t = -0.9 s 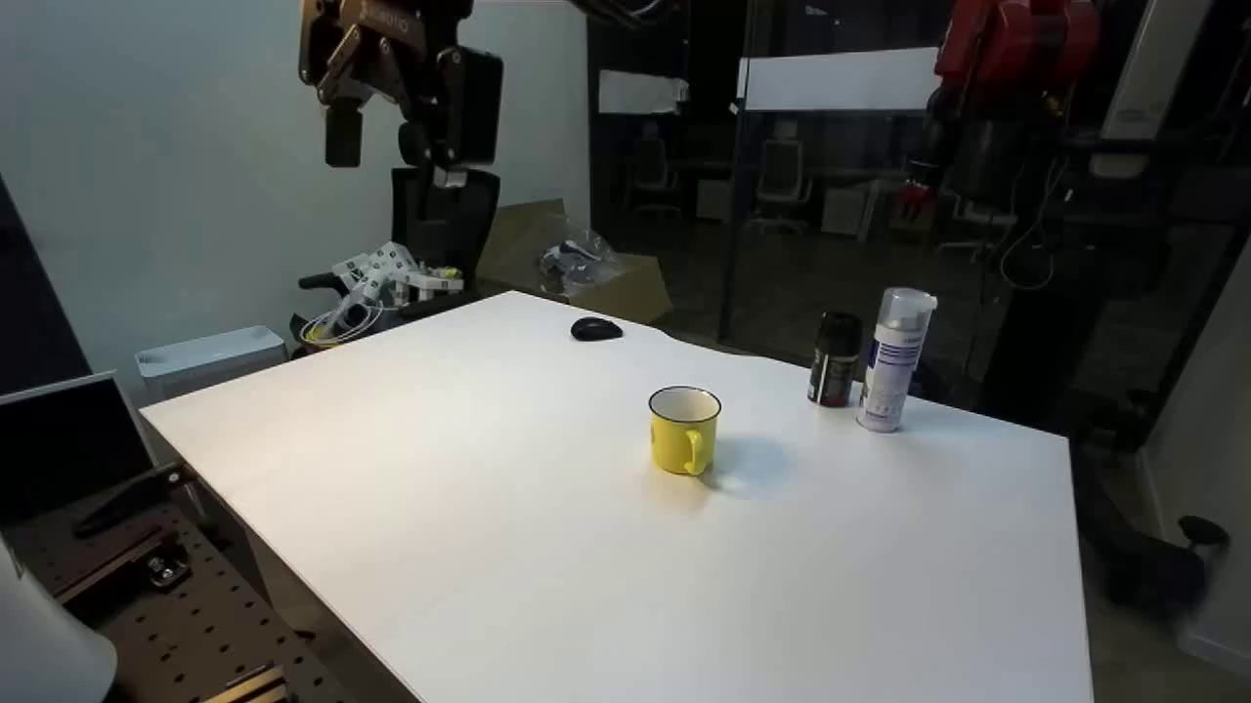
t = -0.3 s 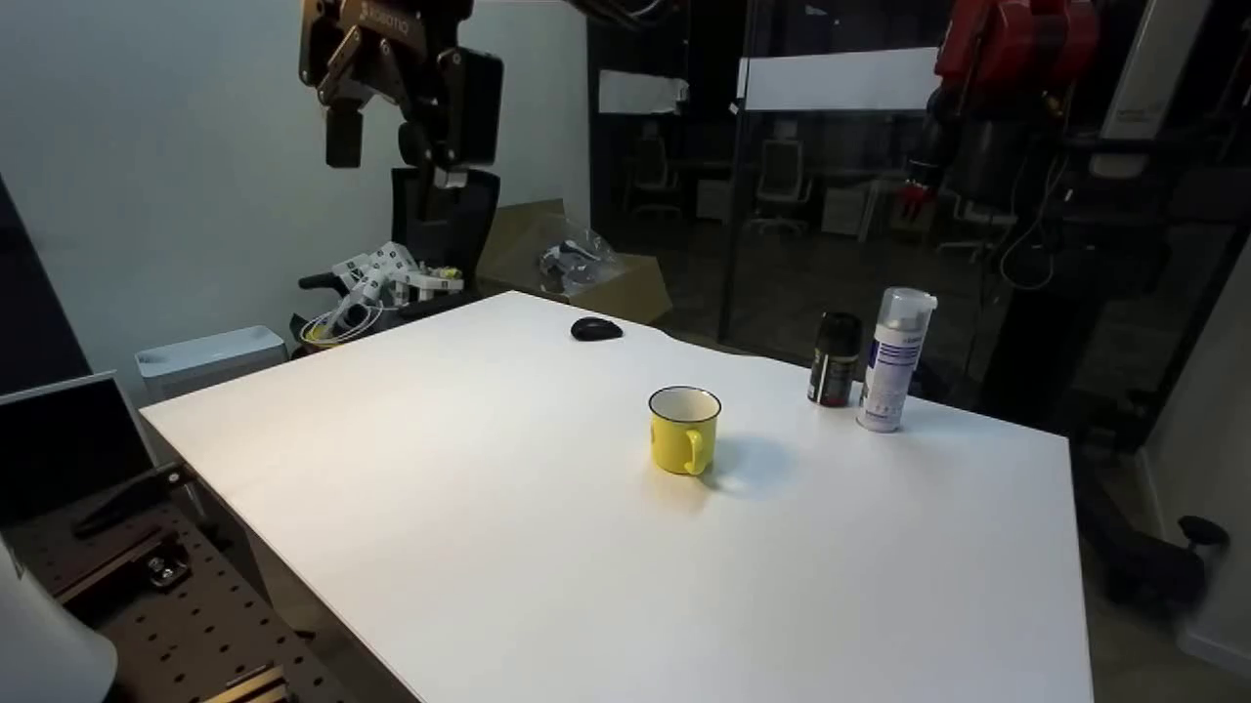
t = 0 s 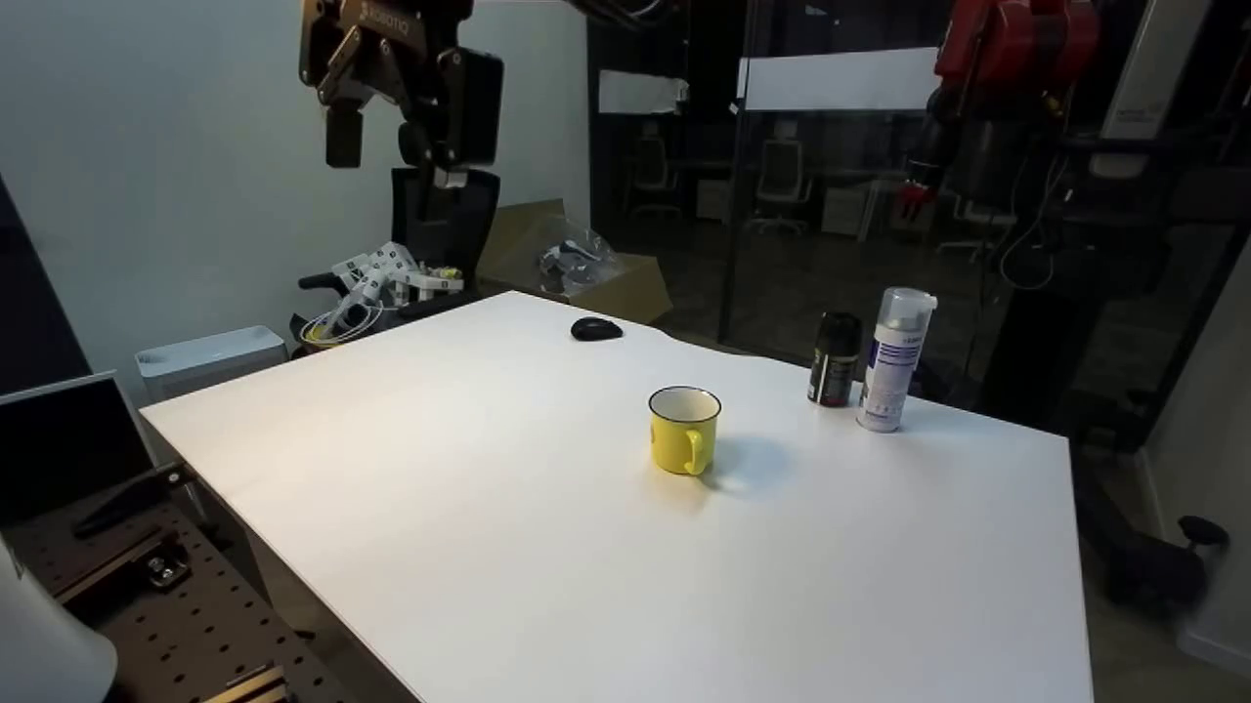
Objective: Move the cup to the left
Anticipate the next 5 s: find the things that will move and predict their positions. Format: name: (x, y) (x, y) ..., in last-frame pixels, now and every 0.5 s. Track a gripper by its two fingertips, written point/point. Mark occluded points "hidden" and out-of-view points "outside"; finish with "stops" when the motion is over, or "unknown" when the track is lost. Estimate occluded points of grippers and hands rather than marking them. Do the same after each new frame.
gripper: (433, 222)/(351, 172) (452, 220)/(371, 171) (574, 253)/(495, 214) (591, 264)/(513, 226) (684, 298)/(601, 284) (702, 309)/(622, 296) (699, 339)/(631, 325) (691, 359)/(627, 345) (687, 389)/(622, 381) (689, 399)/(624, 395) (691, 399)/(628, 397)

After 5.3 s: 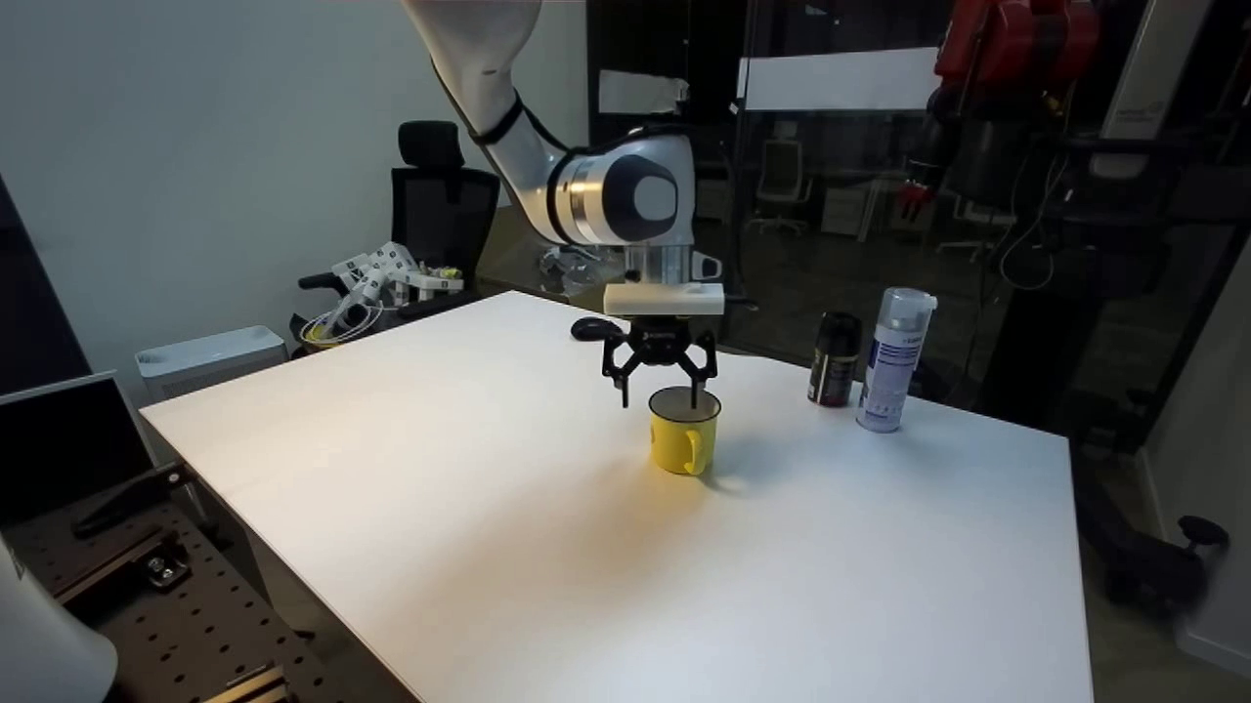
yellow mug: (684, 430) (684, 430) (687, 425) (689, 421) (692, 416) (655, 393) (629, 379) (623, 374) stops
gripper: (691, 405)/(630, 405) (678, 411)/(648, 411) (668, 408)/(662, 408) (666, 406)/(660, 407) (665, 405)/(658, 406) (628, 385)/(621, 386) (598, 370)/(592, 370) (599, 368)/(593, 369) (597, 367)/(592, 368) (607, 363)/(578, 367) (621, 341)/(571, 350)

